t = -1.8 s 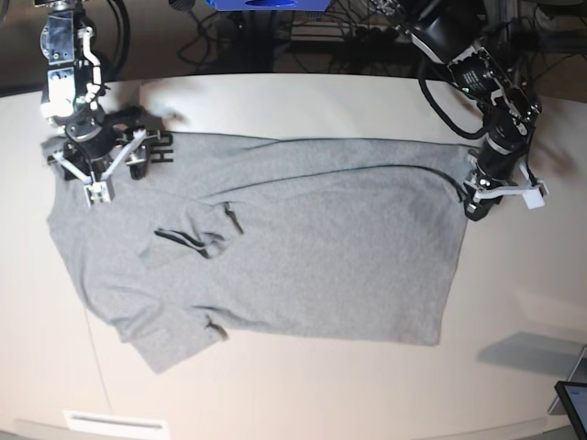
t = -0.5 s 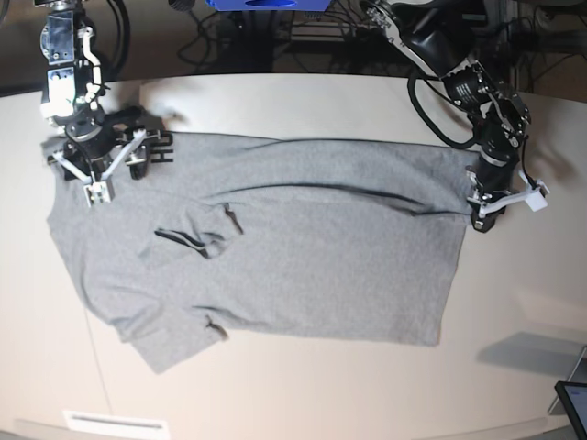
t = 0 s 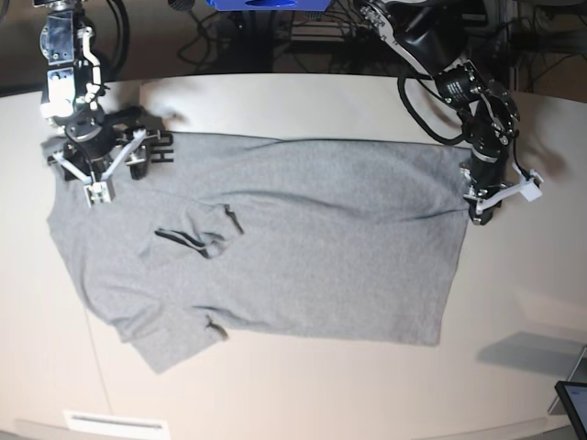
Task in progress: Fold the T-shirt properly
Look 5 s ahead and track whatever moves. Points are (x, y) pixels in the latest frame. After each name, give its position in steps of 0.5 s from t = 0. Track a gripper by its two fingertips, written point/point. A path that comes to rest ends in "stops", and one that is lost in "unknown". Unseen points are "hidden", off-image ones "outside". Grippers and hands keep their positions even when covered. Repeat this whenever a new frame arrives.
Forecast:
grey T-shirt: (257, 238) (257, 238) (256, 238) (254, 236) (252, 234) (251, 233) (253, 228) (256, 223) (257, 221) stops
robot's left gripper: (475, 223)/(475, 224) (488, 228)/(485, 239) (485, 243)/(467, 257) (464, 227)/(441, 237) (424, 216)/(401, 218) (416, 188)/(393, 188) (422, 174)/(400, 173) (464, 150)/(442, 150) (475, 156)/(453, 156) (494, 162)/(472, 164) (505, 223)/(482, 224)
robot's right gripper: (135, 174)/(103, 180) (135, 174)/(103, 180) (135, 177)/(103, 182) (110, 174)/(78, 178) (113, 193)/(80, 196) (115, 182)/(83, 183) (115, 173)/(84, 175) (124, 160)/(92, 162) (126, 156)/(94, 158) (121, 176)/(87, 178) (88, 283)/(54, 289)

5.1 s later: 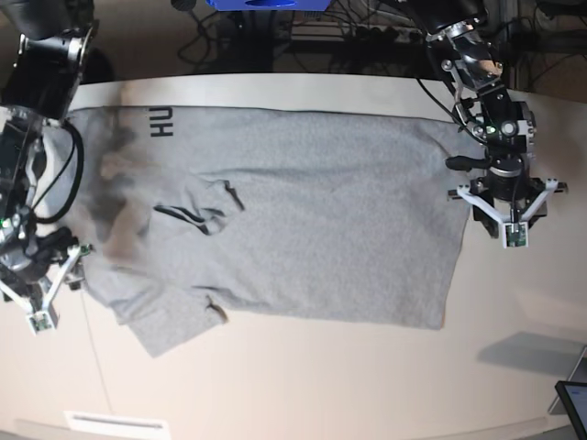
robot's left gripper: (514, 226)/(491, 228) (525, 224)/(503, 225) (520, 216)/(498, 217) (521, 216)/(499, 216) (535, 210)/(513, 212) (530, 217)/(509, 220) (513, 263)/(492, 267) (471, 313)/(452, 320) (461, 299)/(443, 309) (445, 299)/(430, 310) (441, 300)/(436, 303)
robot's right gripper: (75, 284)/(43, 291) (83, 283)/(57, 285) (78, 278)/(56, 271) (88, 270)/(68, 263) (96, 274)/(76, 266) (95, 265)/(94, 265) stops

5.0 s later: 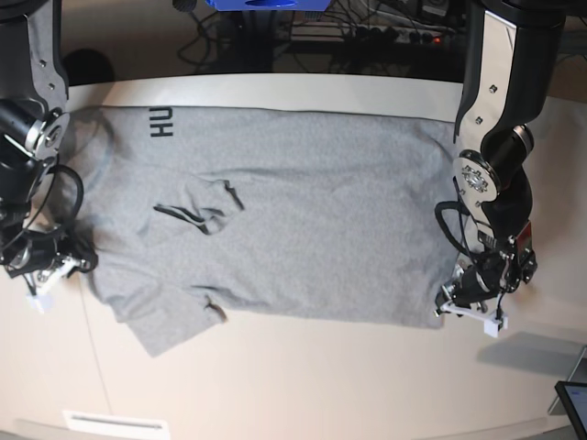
grey T-shirt: (260, 217) (261, 219) (263, 220) (263, 221) (257, 219) (255, 214) (254, 209) (253, 204) (253, 201) (253, 197) (247, 190)
robot's left gripper: (441, 300)/(436, 303) (444, 298)/(443, 298) (448, 310)/(447, 310) (452, 313)/(451, 313) (453, 298)/(452, 298) (463, 294)/(462, 294) (464, 279)/(463, 279) (471, 278)/(470, 277) (468, 258)/(467, 257) (472, 249)/(470, 249) (469, 230)/(468, 230)
robot's right gripper: (93, 264)/(92, 264) (93, 264)/(92, 264) (97, 274)/(96, 274) (98, 280)/(96, 280) (84, 284)/(83, 284) (85, 276)/(84, 276) (85, 276)/(84, 276) (73, 259)/(72, 259) (69, 255)/(68, 255) (66, 257)/(64, 257) (54, 236)/(53, 236)

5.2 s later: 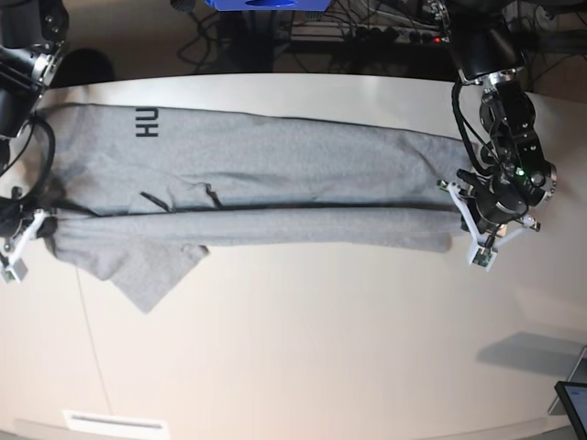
robot's left gripper: (466, 220)/(466, 219) (467, 212)/(467, 211) (472, 210)/(471, 210) (482, 206)/(462, 196) (531, 226)/(493, 213) (531, 243)/(492, 234) (508, 199)/(508, 198) stops
robot's right gripper: (50, 228)/(48, 229) (64, 206)/(63, 206) (64, 206)/(63, 206) (66, 208)/(52, 207) (58, 214)/(21, 214) (55, 260)/(15, 268) (107, 280)/(68, 298) (137, 286)/(100, 297) (152, 286)/(116, 291) (160, 282)/(136, 285) (149, 278)/(147, 278)

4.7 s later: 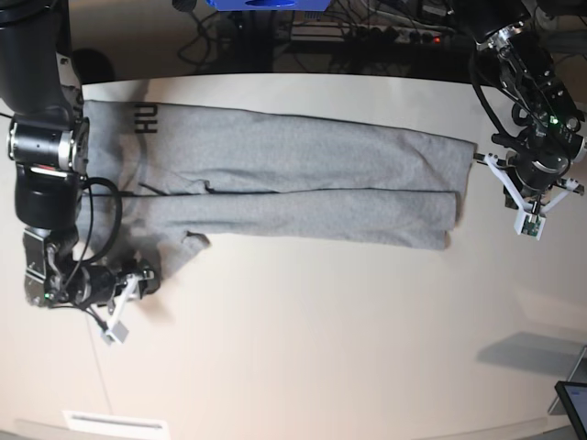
robot's left gripper: (507, 197)/(506, 197) (506, 197)/(506, 197) (506, 198)/(505, 198) (505, 204)/(505, 204) (477, 201)/(477, 201) (432, 197)/(431, 197) (427, 188)/(427, 187) (427, 189)/(427, 189) (429, 184)/(428, 184) (428, 181)/(428, 181) (428, 177)/(427, 177)
robot's right gripper: (156, 280)/(140, 282) (146, 278)/(144, 278) (104, 282)/(103, 283) (97, 240)/(96, 241) (111, 201)/(109, 202) (106, 177)/(105, 178) (104, 159)/(103, 160) (104, 138)/(102, 139) (106, 121)/(104, 122) stops

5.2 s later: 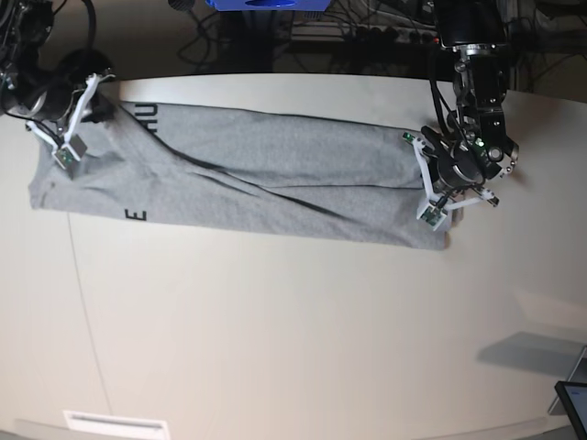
robot's left gripper: (428, 177)/(427, 177) (438, 164)/(437, 164) (444, 168)/(444, 168) (454, 139)/(454, 138) stops
robot's right gripper: (106, 114)/(105, 115) (108, 118)/(103, 120) (96, 117)/(64, 128) (135, 142)/(103, 162) (153, 167)/(123, 187) (152, 169)/(123, 186) (161, 169)/(136, 183) (149, 172)/(147, 173) (164, 153)/(163, 154) (172, 155)/(171, 155) (185, 135)/(185, 135)

